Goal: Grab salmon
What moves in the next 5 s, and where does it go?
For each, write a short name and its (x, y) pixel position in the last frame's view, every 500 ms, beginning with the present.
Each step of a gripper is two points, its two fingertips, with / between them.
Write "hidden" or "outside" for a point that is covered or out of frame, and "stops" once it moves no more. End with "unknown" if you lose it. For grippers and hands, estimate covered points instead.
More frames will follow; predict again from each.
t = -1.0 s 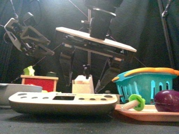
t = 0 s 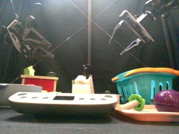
left gripper: (51, 45)/(54, 56) (53, 46)/(54, 56) (55, 47)/(55, 56) (56, 48)/(55, 56) (55, 49)/(55, 57) (55, 50)/(54, 57) (55, 50)/(54, 58) (55, 50)/(54, 58) (55, 51)/(54, 58) (55, 51)/(54, 59) (54, 52)/(53, 60)
right gripper: (109, 43)/(121, 54) (114, 49)/(125, 59) (119, 54)/(129, 63) (125, 57)/(136, 66) (131, 61)/(142, 69) (131, 72)/(143, 78) (132, 82)/(144, 88) (131, 90)/(144, 94) (129, 92)/(142, 96) (129, 95)/(143, 98) (131, 97)/(141, 99)

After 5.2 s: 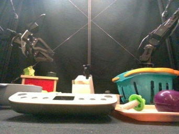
right gripper: (131, 97)/(140, 99) (134, 96)/(137, 97) (132, 95)/(139, 96) (130, 93)/(141, 96) (131, 91)/(144, 94) (135, 87)/(147, 91) (133, 88)/(145, 92) (132, 94)/(144, 97) (132, 97)/(142, 99) (133, 97)/(140, 98) (135, 96)/(138, 97)

